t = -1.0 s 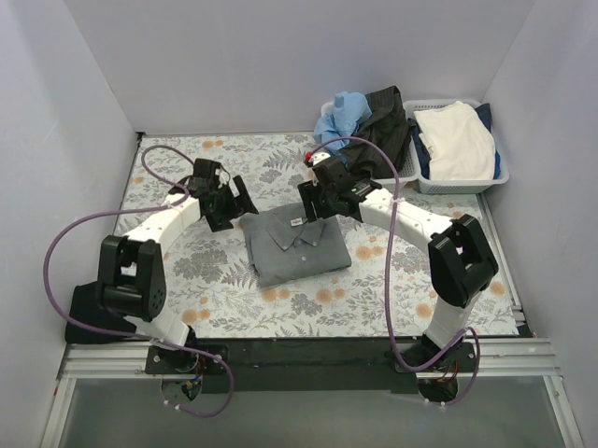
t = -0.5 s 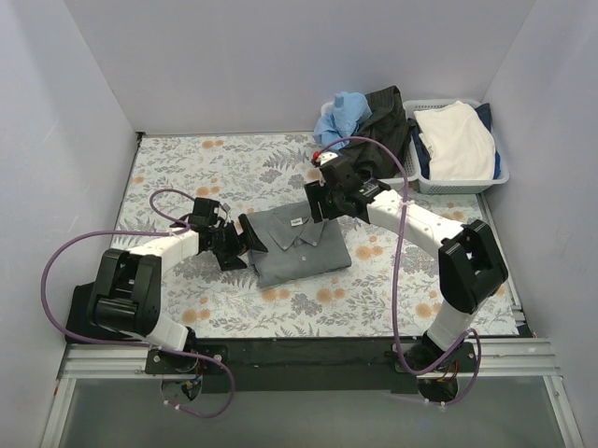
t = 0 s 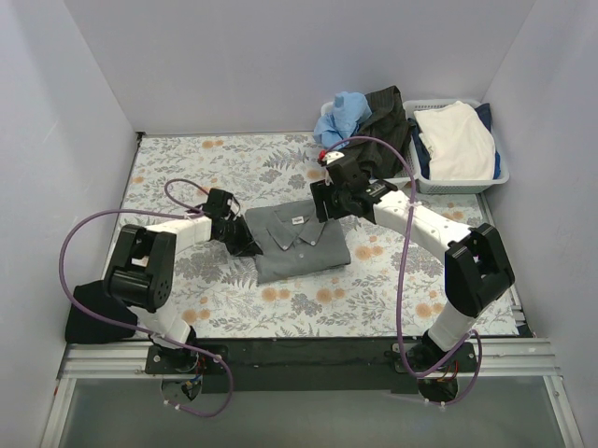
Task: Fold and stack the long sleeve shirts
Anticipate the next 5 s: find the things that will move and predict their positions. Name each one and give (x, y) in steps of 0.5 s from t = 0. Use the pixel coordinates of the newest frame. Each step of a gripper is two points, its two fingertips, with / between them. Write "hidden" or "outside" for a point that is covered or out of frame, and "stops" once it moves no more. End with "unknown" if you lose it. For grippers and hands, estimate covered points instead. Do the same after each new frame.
folded grey collared shirt: (297, 241) (254, 231) (222, 229) (214, 222) (206, 214) (185, 216) (183, 217) (175, 216) (166, 218) stops
robot's left gripper: (259, 253)/(261, 252) (209, 232)/(211, 232) (181, 218)/(206, 211) (220, 248)/(244, 237) (200, 231)/(222, 224) (164, 231)/(189, 220) (170, 210)/(195, 189) (194, 211)/(220, 193) (196, 208)/(223, 190) (193, 206)/(222, 188) (196, 204)/(228, 188)
robot's right gripper: (318, 214)/(338, 208) (323, 212)/(342, 206) (320, 213)/(339, 208) (322, 215)/(341, 209) (323, 216)/(342, 210) (288, 216)/(304, 210) (228, 217)/(240, 213) (199, 238)/(208, 236) (188, 249)/(193, 248) (214, 246)/(231, 240) (301, 229)/(329, 218)

